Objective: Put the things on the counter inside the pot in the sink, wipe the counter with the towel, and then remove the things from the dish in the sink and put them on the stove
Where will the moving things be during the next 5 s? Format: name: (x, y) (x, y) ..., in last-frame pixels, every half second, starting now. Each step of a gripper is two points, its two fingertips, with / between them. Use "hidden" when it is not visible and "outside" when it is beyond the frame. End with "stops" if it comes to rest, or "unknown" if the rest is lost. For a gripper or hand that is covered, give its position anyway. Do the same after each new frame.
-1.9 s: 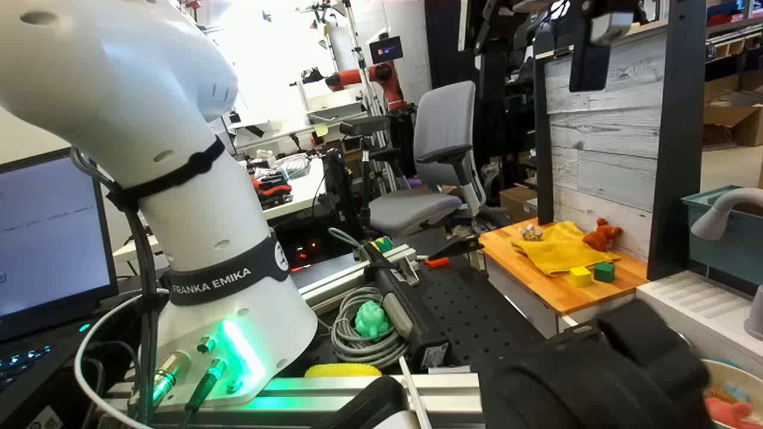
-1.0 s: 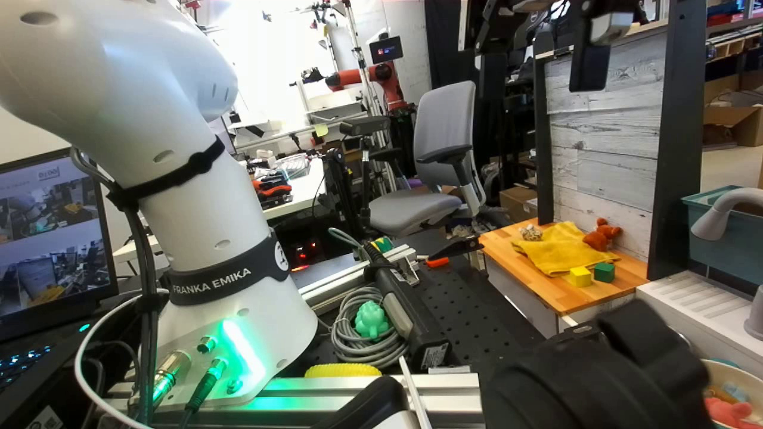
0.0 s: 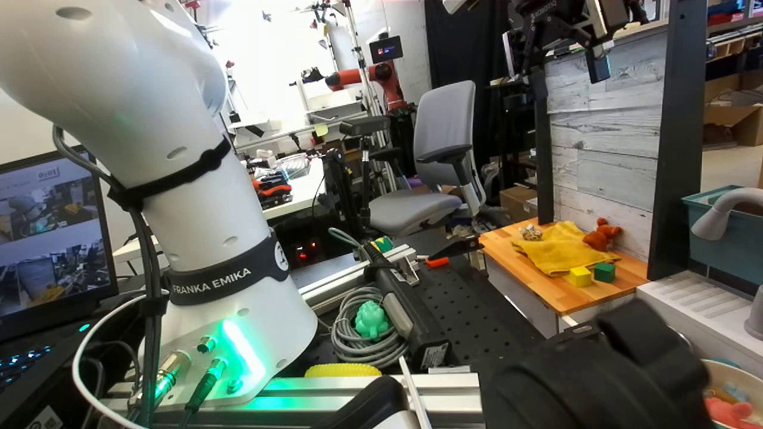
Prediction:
small spotted plush toy: (532, 232) (532, 232) (532, 232) (532, 232) (532, 232) (532, 232) (532, 232) (534, 233) (553, 244) (573, 255) (606, 272)
gripper: (602, 81)/(546, 99) (610, 84)/(552, 101) (554, 133)/(516, 136) (532, 174)/(506, 169) (536, 180)/(512, 175) (532, 208)/(514, 199) (537, 230)/(522, 220) (541, 235)/(534, 230) (556, 232)/(554, 230) (579, 259)/(577, 256) (616, 279)/(615, 276)

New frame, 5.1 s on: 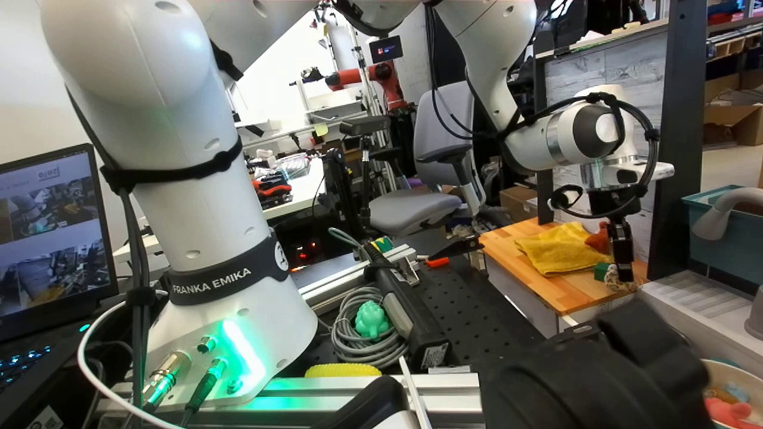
small spotted plush toy: (615, 276) (625, 292) hidden hidden hidden hidden hidden hidden hidden hidden hidden
green block: (604, 272) (604, 272) (604, 272) (604, 272) (604, 272) (604, 272) (606, 272) (612, 276) (622, 298) hidden hidden
gripper: (628, 281)/(627, 278) (642, 295)/(643, 291) (637, 269)/(637, 255) (602, 251)/(604, 230) (590, 265)/(593, 248) (592, 275)/(594, 257) (599, 279)/(601, 269) (608, 285)/(610, 276) (626, 320)/(629, 312) (611, 298)/(614, 282) (618, 234)/(610, 217)

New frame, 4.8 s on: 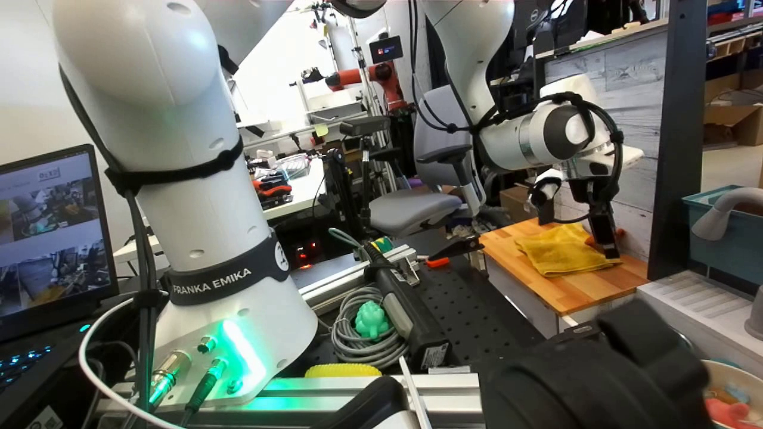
orange plush toy: (603, 238) (603, 238) (603, 239) (595, 238) (593, 237) (609, 264) (627, 294) hidden hidden hidden hidden
yellow towel: (564, 249) (564, 249) (564, 249) (556, 247) (548, 245) stops
gripper: (613, 256)/(611, 236) (611, 221)/(600, 206) (611, 233)/(601, 220) (598, 234)/(593, 228) (594, 236)/(593, 235) (613, 245)/(612, 244) (638, 294)/(638, 293) (631, 288)/(632, 279) (583, 227)/(580, 210) (541, 225)/(534, 209) (540, 238)/(531, 222)

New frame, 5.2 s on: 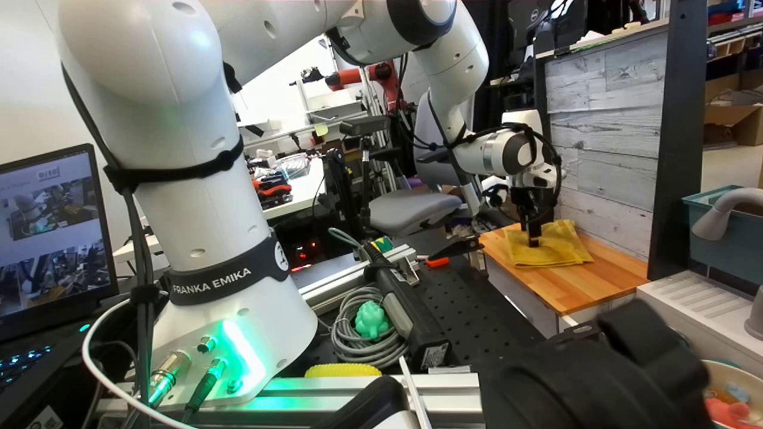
yellow towel: (546, 244) (544, 244) (542, 244) (553, 249) (558, 255) (524, 246) (522, 244) (520, 242) (539, 247) (564, 255) (556, 252)
gripper: (534, 246)/(526, 230) (539, 260)/(531, 245) (512, 245)/(504, 231) (550, 266)/(545, 253) (541, 263)/(538, 249) (520, 262)/(519, 252) (562, 284)/(566, 276) (528, 258)/(530, 245) (517, 257)/(519, 244) (566, 271)/(572, 257) (514, 251)/(514, 238)

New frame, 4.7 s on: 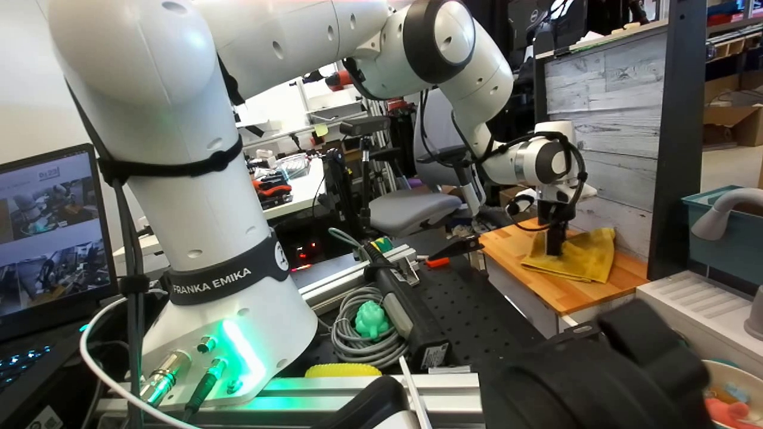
yellow towel: (570, 256) (549, 250) (545, 250) (555, 255) (514, 240) (563, 264) (562, 265) (556, 265) (554, 265) (558, 261) (524, 243)
gripper: (559, 267)/(563, 253) (502, 249)/(500, 236) (541, 265)/(543, 253) (549, 267)/(549, 255) (502, 249)/(498, 239) (549, 272)/(552, 261) (544, 268)/(546, 256) (499, 251)/(499, 241) (549, 274)/(552, 267) (545, 265)/(546, 256) (503, 251)/(502, 241)

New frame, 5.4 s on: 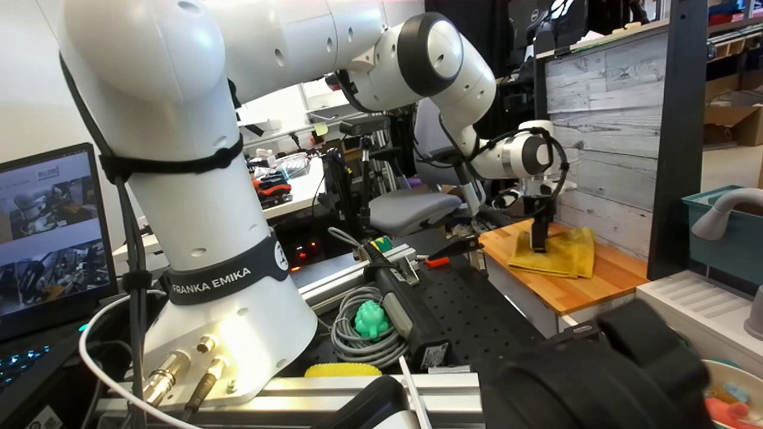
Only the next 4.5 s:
gripper: (543, 263)/(545, 253) (555, 267)/(557, 255) (555, 246)/(547, 236) (604, 235)/(588, 223) (613, 252)/(594, 239) (659, 276)/(629, 260) (730, 350)/(694, 312) (713, 356)/(677, 321) (738, 407)/(696, 370) (751, 415)/(705, 377)

